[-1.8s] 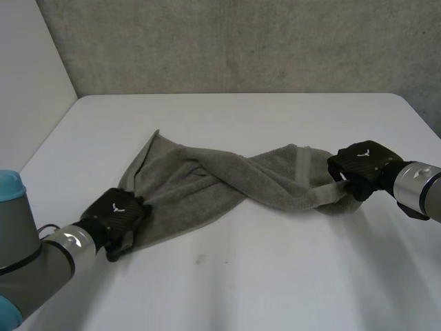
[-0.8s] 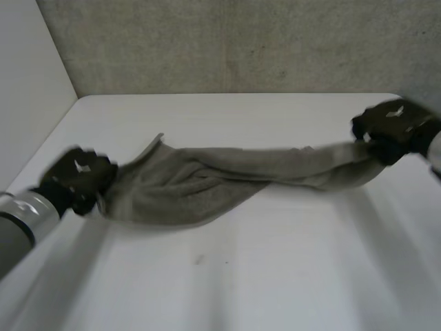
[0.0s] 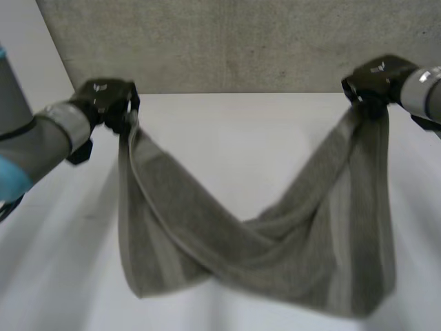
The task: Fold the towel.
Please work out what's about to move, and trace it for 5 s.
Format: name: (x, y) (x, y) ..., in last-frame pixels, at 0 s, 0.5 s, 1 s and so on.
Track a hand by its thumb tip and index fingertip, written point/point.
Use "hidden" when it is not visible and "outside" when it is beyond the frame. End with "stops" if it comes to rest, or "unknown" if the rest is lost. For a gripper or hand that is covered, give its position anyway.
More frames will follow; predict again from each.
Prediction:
gray towel: (261, 232) (244, 173) (232, 145) (237, 178) (243, 205) (242, 209) (239, 175) (240, 157) (243, 133) (237, 86) (235, 146)
left hand: (129, 128)/(135, 112) (134, 147)/(140, 131) (135, 177)/(141, 161) (137, 244)/(148, 228) (162, 221)/(182, 184) (189, 181)/(209, 145) (173, 140)/(188, 112) (134, 115)/(149, 87) (117, 90)/(134, 68) (129, 55)/(142, 43) (148, 166)/(159, 151)
right hand: (367, 112)/(354, 101) (343, 132)/(330, 120) (334, 157)/(321, 144) (362, 205)/(339, 191) (371, 219)/(347, 208) (361, 207)/(343, 196) (377, 154)/(360, 140) (396, 97)/(377, 80) (386, 53)/(368, 44) (363, 42)/(346, 39) (339, 147)/(325, 138)

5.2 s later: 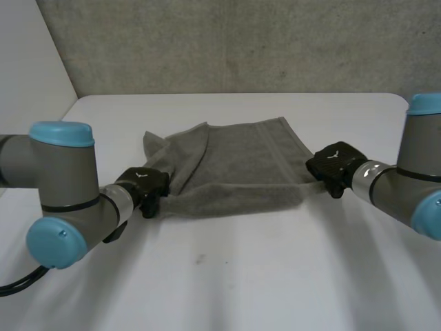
gray towel: (234, 170) (234, 173) (233, 175) (236, 175) (253, 165) (247, 82) (245, 90) (249, 146) (252, 203) (252, 185) (249, 183)
left hand: (156, 210)/(165, 194) (142, 205)/(151, 190) (128, 200)/(137, 186) (112, 185)/(121, 171) (89, 130)/(98, 114) (82, 24)/(97, 21) (91, 56)/(107, 51) (104, 134)/(121, 121) (117, 212)/(135, 191) (147, 155)/(157, 141) (150, 166)/(169, 123)
right hand: (329, 190)/(317, 177) (342, 183)/(330, 171) (355, 177)/(343, 164) (373, 159)/(361, 146) (413, 96)/(397, 84) (418, 17)/(401, 14) (414, 54)/(395, 51) (409, 130)/(389, 122) (405, 205)/(384, 192) (359, 161)/(348, 144) (356, 155)/(339, 117)

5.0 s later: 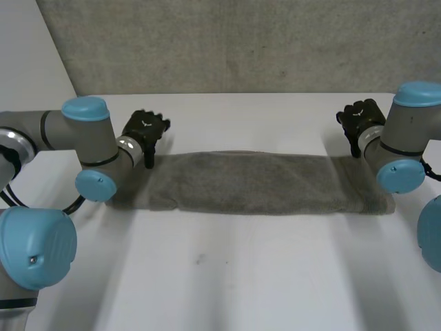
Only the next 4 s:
gray towel: (249, 183) (249, 183) (255, 184) (279, 187) (284, 193) (261, 193) (258, 192) (242, 190) (241, 197)
left hand: (150, 166)/(169, 123) (130, 152)/(148, 91) (131, 196)/(151, 128) (133, 200)/(150, 131) (133, 201)/(149, 133) (135, 203)/(152, 134) (140, 205)/(158, 136) (150, 201)/(168, 131) (197, 183)/(216, 113)
right hand: (356, 155)/(339, 117) (378, 146)/(359, 90) (382, 209)/(364, 167) (400, 182)/(389, 162) (298, 148)/(280, 118) (243, 202)/(224, 170) (308, 224)/(290, 198) (222, 210)/(205, 185) (265, 203)/(241, 147)

